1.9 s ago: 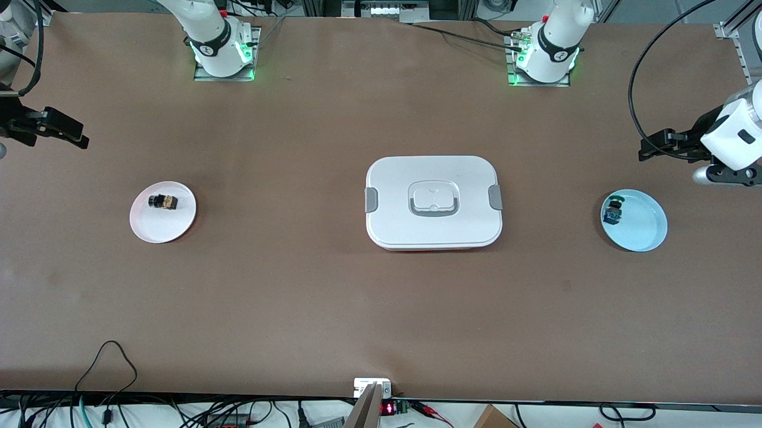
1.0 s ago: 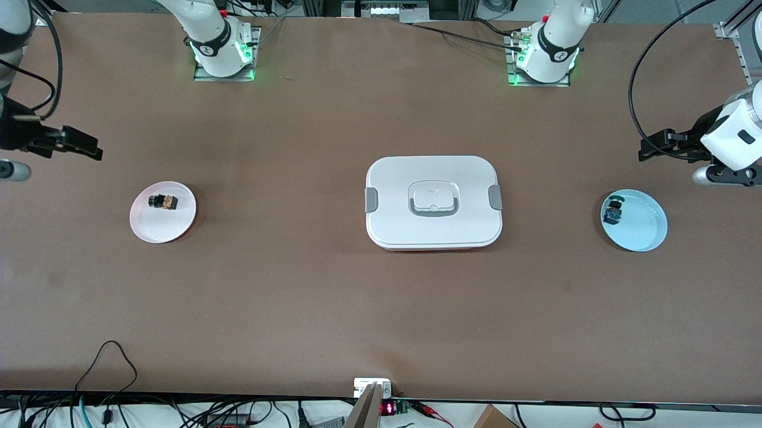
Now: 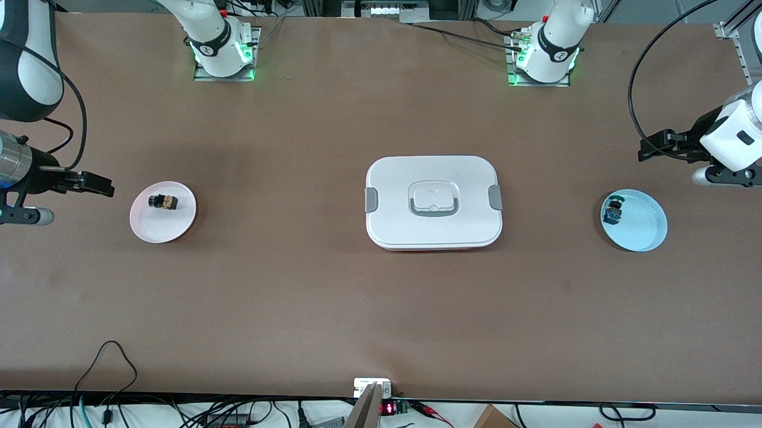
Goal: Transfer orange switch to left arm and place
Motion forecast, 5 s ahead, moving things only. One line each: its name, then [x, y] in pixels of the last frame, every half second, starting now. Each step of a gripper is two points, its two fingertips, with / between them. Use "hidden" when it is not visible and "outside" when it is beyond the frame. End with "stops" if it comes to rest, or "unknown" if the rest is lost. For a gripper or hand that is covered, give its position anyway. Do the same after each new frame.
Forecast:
robot's right gripper: [67, 189]/[110, 192] [88, 212]/[127, 216] [102, 216]/[138, 220] [122, 218]/[156, 221] [130, 212]/[163, 213] [129, 207]/[162, 209] [133, 203]/[166, 205] [138, 202]/[170, 204] [142, 203]/[174, 204] [147, 200]/[178, 201] [150, 199]/[178, 200]

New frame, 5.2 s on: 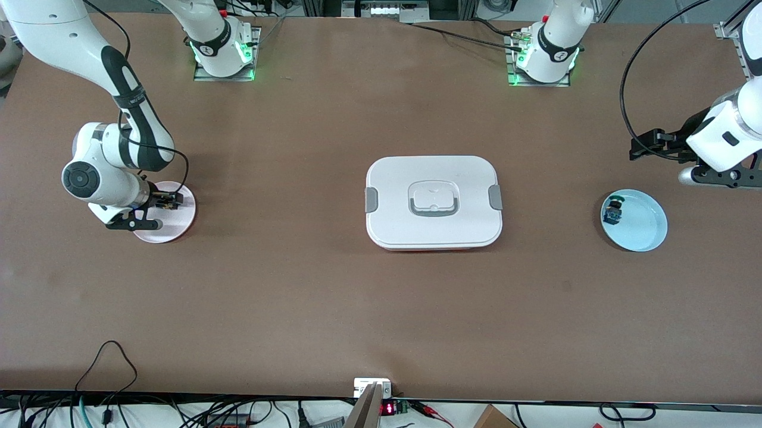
orange and black switch: [163, 202] [161, 205] [157, 209] [162, 206] [193, 187] [252, 161] [316, 148] [359, 144] [384, 146] [391, 148] [397, 151]
robot's left gripper: [632, 156]/[677, 159] [632, 156]/[676, 159] [631, 157]/[675, 160] [631, 158]/[676, 160] [628, 157]/[671, 160] [614, 139]/[637, 143] [584, 150]/[580, 151] [521, 165]/[513, 159] [451, 167]/[449, 158] [419, 155]/[421, 144] [403, 149]/[407, 141]
robot's right gripper: [152, 200]/[176, 201] [150, 203]/[174, 204] [140, 210]/[165, 211] [141, 217]/[169, 214] [175, 201]/[202, 189] [242, 174]/[262, 149] [316, 162]/[328, 130] [361, 162]/[368, 126] [392, 164]/[394, 126] [406, 171]/[407, 133] [410, 173]/[413, 136]

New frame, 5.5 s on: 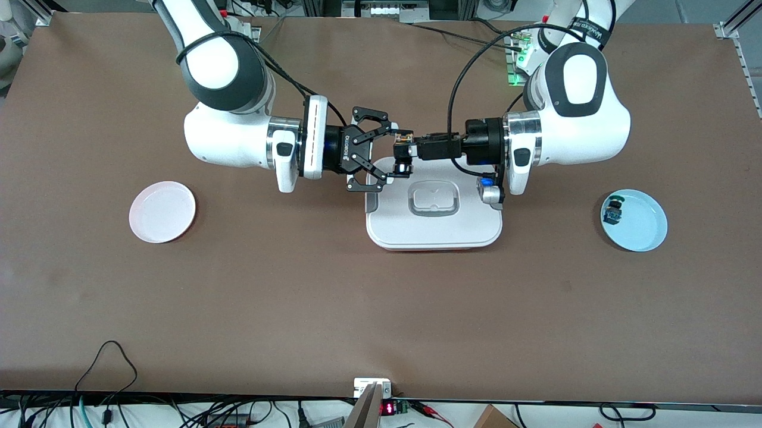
orange and black switch: [402, 153] [404, 155] [404, 155] [408, 156] [437, 158] [507, 162] [576, 174] [624, 186] [643, 203] [651, 215] [650, 218]
robot's left gripper: [395, 151]/[401, 145] [394, 153]/[398, 149] [394, 153]/[396, 151] [398, 156]/[400, 154] [422, 158]/[424, 156] [496, 160]/[501, 158] [567, 173]/[576, 173] [616, 182]/[628, 184] [633, 202]/[647, 203] [646, 215]/[660, 217] [640, 217]/[654, 217]
robot's right gripper: [410, 173]/[413, 136] [411, 172]/[414, 134] [412, 171]/[415, 134] [409, 176]/[412, 127] [367, 200]/[374, 152] [315, 202]/[317, 154] [266, 186]/[264, 143] [251, 174]/[260, 143] [204, 173]/[231, 157] [142, 165]/[181, 157] [79, 170]/[121, 162]

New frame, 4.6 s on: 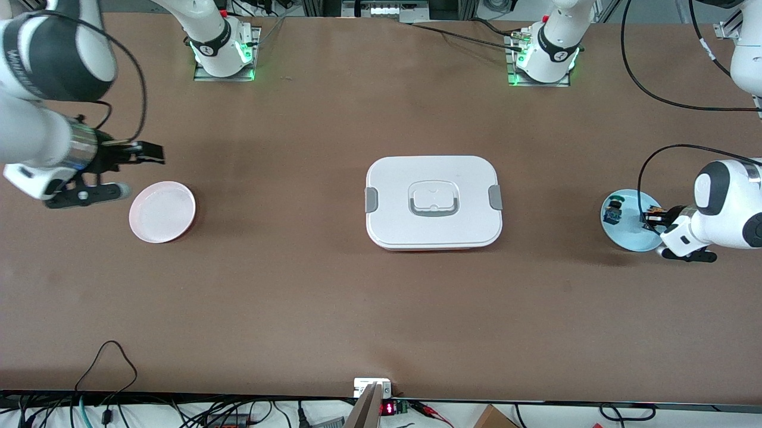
robot's left gripper: [643, 216]/[658, 217] [639, 216]/[653, 217] [638, 216]/[653, 217] [634, 216]/[661, 218] [639, 217]/[673, 220] [659, 225]/[698, 230] [671, 202]/[712, 205] [689, 177]/[736, 178] [687, 168]/[734, 171] [675, 148]/[721, 148] [660, 152]/[704, 151]
robot's right gripper: [120, 166]/[162, 160] [81, 166]/[124, 163] [79, 163]/[124, 163] [76, 166]/[121, 166] [62, 171]/[109, 171] [61, 171]/[108, 171] [64, 170]/[110, 169] [59, 170]/[107, 169] stops

